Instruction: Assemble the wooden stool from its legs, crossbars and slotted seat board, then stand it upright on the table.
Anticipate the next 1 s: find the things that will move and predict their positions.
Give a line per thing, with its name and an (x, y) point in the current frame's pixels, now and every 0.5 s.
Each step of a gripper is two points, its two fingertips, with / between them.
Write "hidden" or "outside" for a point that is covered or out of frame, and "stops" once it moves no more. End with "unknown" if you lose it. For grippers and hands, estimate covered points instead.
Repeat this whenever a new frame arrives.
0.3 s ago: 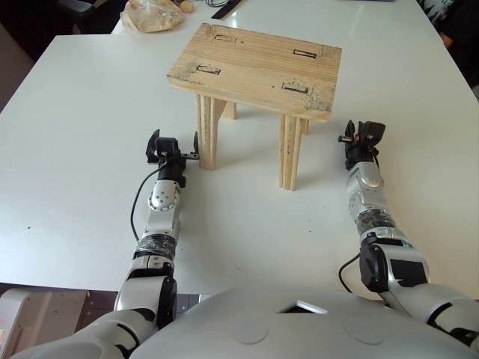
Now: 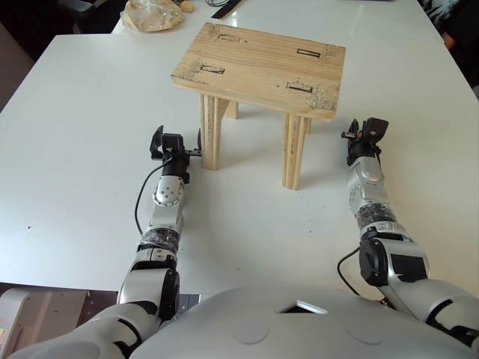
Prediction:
right gripper: (355, 118)/(365, 120) (335, 99)/(344, 101) (336, 100)/(344, 102)

